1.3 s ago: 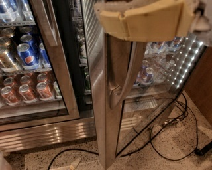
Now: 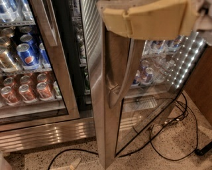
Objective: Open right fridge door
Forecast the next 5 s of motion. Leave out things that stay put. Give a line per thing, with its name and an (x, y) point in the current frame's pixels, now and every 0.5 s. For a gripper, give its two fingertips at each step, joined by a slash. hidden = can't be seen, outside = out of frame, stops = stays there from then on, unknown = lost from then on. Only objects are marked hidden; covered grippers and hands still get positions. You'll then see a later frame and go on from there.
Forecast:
stainless steel glass fridge door: (134, 71) (134, 71) (134, 71) (134, 71) (134, 71) (134, 71) (134, 71) (136, 72) (141, 75) stops
yellow robot gripper: (98, 5)/(117, 0) (97, 4)/(116, 0) (97, 3)/(116, 0) (97, 3)/(116, 0) (97, 3)/(116, 0) (98, 4)/(117, 0) (98, 4)/(117, 0) (98, 13)/(121, 0) (99, 40)/(133, 0) (98, 39)/(132, 0) (97, 39)/(131, 0)

